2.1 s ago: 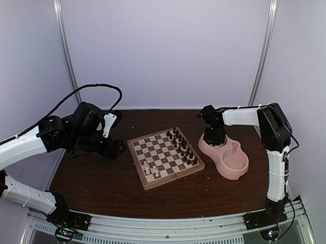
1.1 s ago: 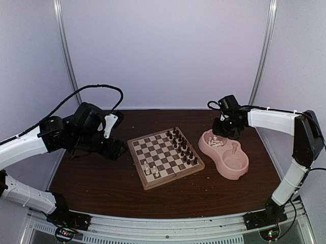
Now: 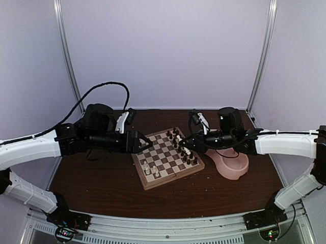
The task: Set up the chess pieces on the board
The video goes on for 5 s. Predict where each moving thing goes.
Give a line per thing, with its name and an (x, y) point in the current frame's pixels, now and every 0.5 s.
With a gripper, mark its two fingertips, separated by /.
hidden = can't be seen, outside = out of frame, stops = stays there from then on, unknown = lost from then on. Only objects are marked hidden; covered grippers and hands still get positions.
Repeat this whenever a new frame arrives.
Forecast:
white pawn: (179, 138) (166, 144) (164, 149) (162, 150) (161, 150) (157, 146) (149, 144) (147, 150) hidden hidden hidden
tall white chess piece: (186, 149) (174, 155) (170, 157) (169, 158) (169, 158) (170, 159) (174, 161) (181, 161) (183, 159) stops
robot's left gripper: (141, 145)/(152, 144) (151, 146)/(160, 141) (156, 149)/(164, 143) (161, 146)/(164, 143) (161, 145)/(162, 144) (157, 141)/(158, 140) (145, 140)/(146, 140) (151, 148)/(152, 149) (153, 154)/(154, 155) (155, 151)/(156, 152) (151, 152)/(155, 154)
robot's right gripper: (180, 143)/(181, 142) (167, 150)/(168, 148) (162, 152)/(163, 150) (160, 153)/(161, 151) (160, 153)/(162, 151) (161, 152)/(162, 150) (166, 158)/(168, 155) (174, 153)/(175, 151) stops

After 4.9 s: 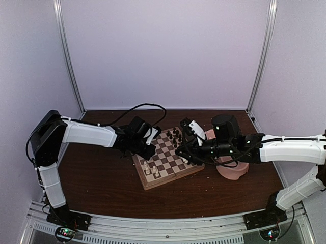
white pawn: hidden hidden hidden hidden hidden (148, 157) (149, 160) (151, 162) stops
tall white chess piece: (183, 159) (184, 159) (184, 159) (185, 159) (185, 159) (185, 159) (185, 159) (185, 159) (185, 159) (185, 158) (182, 151)
robot's left gripper: (152, 152)/(154, 153) (149, 150)/(156, 154) (149, 148)/(156, 151) (148, 151)/(153, 154) (149, 152)/(153, 154) (149, 154)/(151, 155) (151, 157)/(152, 158) (151, 161)/(153, 162) (151, 162)/(154, 163) (149, 153)/(154, 156) (145, 137)/(152, 141)
robot's right gripper: (176, 152)/(178, 150) (176, 152)/(178, 150) (176, 152)/(178, 150) (177, 152)/(179, 150) (177, 153)/(179, 151) (177, 153)/(179, 151) (177, 153)/(179, 151) (177, 152)/(179, 150) (177, 152)/(179, 150) (178, 152)/(179, 150) (176, 140)/(178, 139)

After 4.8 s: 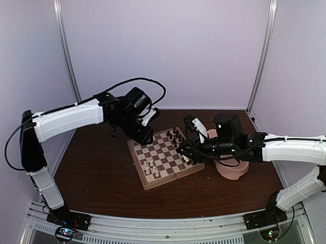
tall white chess piece: (185, 157) (178, 143) (173, 138) (170, 137) (167, 136) (165, 141) (162, 149) (162, 151) (162, 151) (162, 149) (162, 134)
robot's left gripper: (146, 139)/(152, 143) (150, 143)/(158, 145) (167, 139)/(172, 139) (171, 141)/(174, 141) (171, 143)/(173, 143) (167, 149)/(169, 149) (162, 159)/(163, 161) (161, 162)/(162, 163) (161, 160)/(162, 162) (161, 158)/(162, 161) (153, 142)/(157, 144)
robot's right gripper: (177, 150)/(179, 148) (173, 135)/(175, 135) (167, 129)/(170, 130) (166, 126)/(168, 127) (165, 128)/(167, 129) (163, 130)/(170, 132) (170, 141)/(177, 138) (164, 150)/(170, 148) (162, 147)/(166, 147) (162, 146)/(164, 146) (165, 130)/(167, 130)

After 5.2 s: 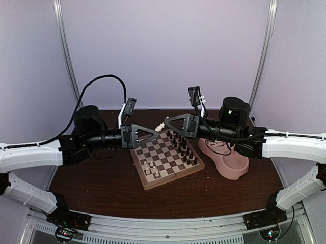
tall white chess piece: (161, 125) (161, 118) (161, 121) (153, 125) (138, 134) (138, 146) (139, 153) (138, 154) (138, 155) (140, 157) (141, 159)
robot's left gripper: (156, 134)/(158, 134) (157, 128)/(158, 126) (158, 126)/(159, 125) (154, 128)/(155, 127) (131, 135)/(133, 135) (136, 148)/(139, 148) (134, 153)/(137, 153) (137, 151)/(140, 152) (134, 155)/(137, 156) (137, 157)/(140, 158) (137, 157)/(142, 159)
robot's right gripper: (165, 121)/(167, 122) (165, 115)/(166, 115) (162, 120)/(164, 120) (163, 126)/(167, 126) (189, 137)/(196, 135) (195, 143)/(205, 140) (198, 141)/(207, 139) stops

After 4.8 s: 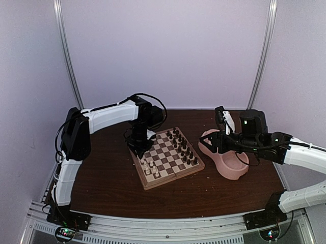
robot's left gripper: (138, 157)/(140, 159) (137, 156)/(142, 160) (138, 157)/(141, 159) (139, 158)/(141, 159) (138, 157)/(144, 160) (137, 153)/(143, 156) (131, 143)/(138, 147) (120, 143)/(127, 147) (118, 140)/(135, 148) (114, 126)/(133, 133) (112, 112)/(131, 120)
robot's right gripper: (200, 140)/(208, 138) (200, 140)/(208, 138) (200, 140)/(208, 138) (201, 139)/(208, 137) (201, 138)/(209, 137) (202, 138)/(209, 137) (210, 135)/(218, 134) (224, 128)/(230, 129) (215, 130)/(220, 130) (210, 134)/(214, 135) (208, 137)/(213, 137)

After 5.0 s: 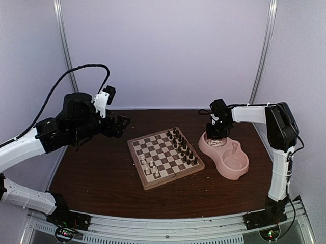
tall white chess piece: (215, 142) (214, 142) (212, 134) (215, 128) (210, 131) (203, 131) (190, 140) (183, 139) (176, 138) stops
white pawn: (210, 142) (210, 142) (210, 135) (213, 128) (206, 131) (198, 131) (184, 140) (177, 140) (170, 139) (168, 139) (167, 138)
robot's left gripper: (111, 112)/(130, 120) (100, 126)/(118, 133) (102, 130)/(119, 136) (110, 134)/(127, 138) (123, 136)/(138, 141) (139, 128)/(150, 139) (153, 125)/(159, 141) (158, 131)/(161, 146) (161, 133)/(164, 149) (163, 133)/(165, 147) (165, 133)/(166, 144)
robot's right gripper: (208, 137)/(213, 138) (209, 139)/(213, 139) (211, 129)/(214, 129) (213, 120)/(216, 120) (207, 123)/(209, 124) (199, 122)/(201, 122) (185, 129)/(186, 130) (175, 128)/(176, 129) (170, 127)/(171, 128) stops

